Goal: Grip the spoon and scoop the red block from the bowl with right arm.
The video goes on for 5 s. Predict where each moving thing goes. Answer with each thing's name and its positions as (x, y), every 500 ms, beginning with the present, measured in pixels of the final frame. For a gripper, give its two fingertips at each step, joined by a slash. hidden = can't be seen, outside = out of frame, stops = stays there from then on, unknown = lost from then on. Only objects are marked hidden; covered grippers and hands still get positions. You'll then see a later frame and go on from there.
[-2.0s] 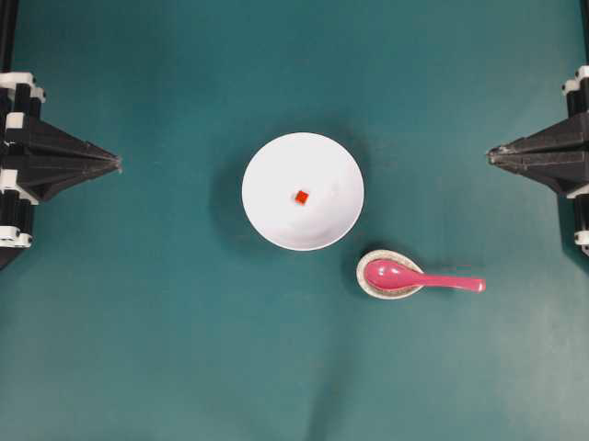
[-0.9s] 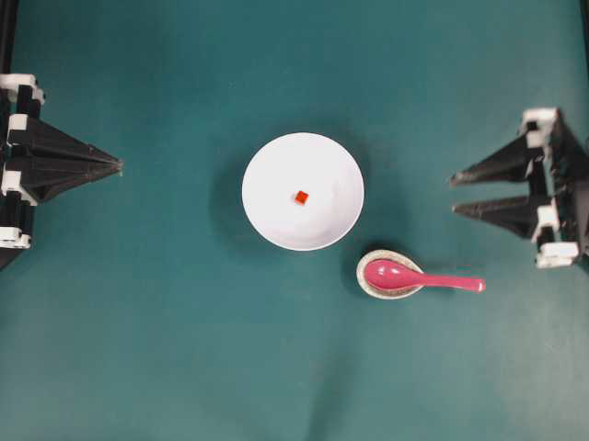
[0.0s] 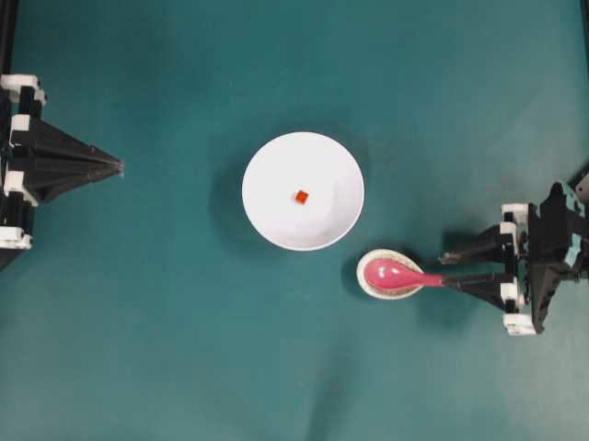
pink spoon: (420, 277) (420, 277) (418, 276) (411, 274) (381, 257) (345, 216) (335, 190) (346, 190) (337, 188) (342, 184) (394, 237)
robot's left gripper: (119, 161)/(118, 170) (121, 163)/(120, 172) (121, 163)/(120, 173) (123, 165)/(121, 175) (123, 166)/(122, 175) (120, 165)/(119, 175) (118, 172)/(117, 182) stops
robot's right gripper: (435, 294)/(437, 251) (434, 303)/(436, 259) (433, 292)/(438, 250) (426, 295)/(428, 265) (410, 298)/(411, 267) (366, 231)/(372, 206) (352, 213)/(367, 197) (353, 209)/(369, 191) (348, 213)/(363, 196) (352, 216)/(366, 199) (427, 267)/(441, 248)

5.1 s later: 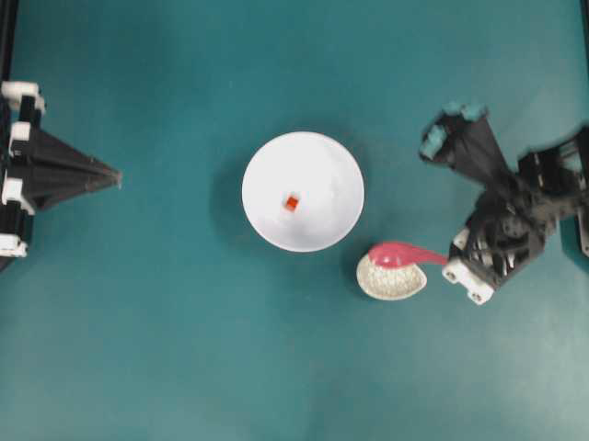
pink spoon: (410, 255) (417, 262) (419, 269) (420, 277) stops
robot's right gripper: (432, 284)/(446, 266) (435, 294)/(449, 276) (441, 298)/(464, 255) (431, 316)/(429, 261) (411, 323)/(391, 268) (390, 285)/(384, 229) (415, 300)/(418, 249) (426, 301)/(431, 252) (439, 308)/(442, 260) (442, 299)/(444, 260) (439, 300)/(440, 262)

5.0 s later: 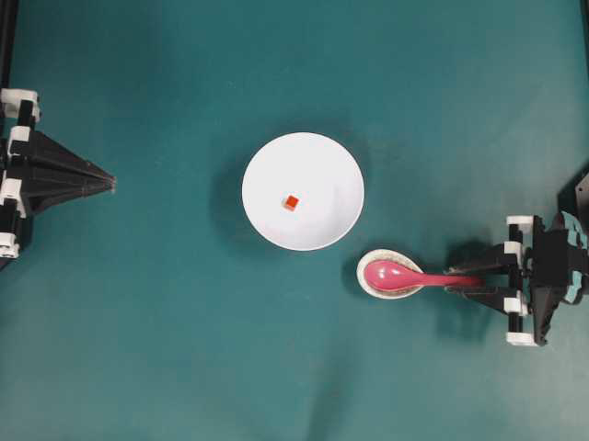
pink spoon: (419, 277) (415, 279) (384, 233) (340, 211) (329, 207) (323, 199) (319, 198) (322, 196) (327, 195) (333, 193) (311, 188)
small red block: (292, 202) (292, 202) (292, 202) (292, 202) (292, 202) (287, 198) hidden hidden hidden (294, 194) (274, 190)
robot's right gripper: (439, 300)/(440, 262) (441, 299)/(441, 266) (419, 243)/(419, 213) (360, 221)/(365, 195) (335, 216)/(342, 187) (336, 215)/(344, 186) (302, 206)/(310, 177) (324, 209)/(334, 181) (352, 210)/(362, 181) (339, 207)/(348, 179) (314, 202)/(324, 174)

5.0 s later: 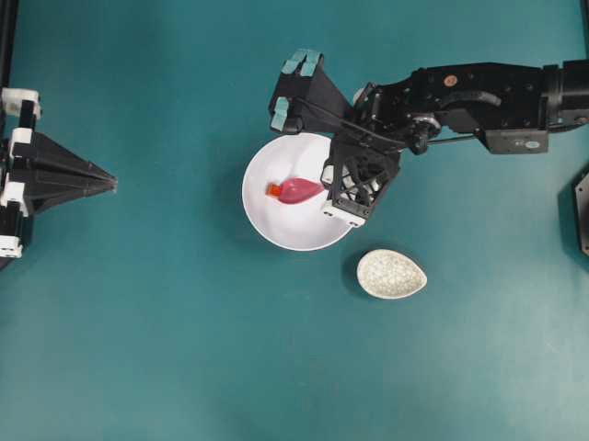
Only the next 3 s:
pink spoon: (311, 188) (303, 189) (304, 188) (326, 186) (337, 168) (342, 157) (347, 154)
small red block: (273, 190) (268, 187) (272, 185) (294, 183) (304, 163) (309, 153) (315, 150)
robot's right gripper: (314, 202)/(324, 174) (302, 199)/(312, 170) (305, 202)/(315, 174) (339, 205)/(347, 176) (369, 195)/(376, 164) (384, 171)/(387, 135) (385, 174)/(388, 138)

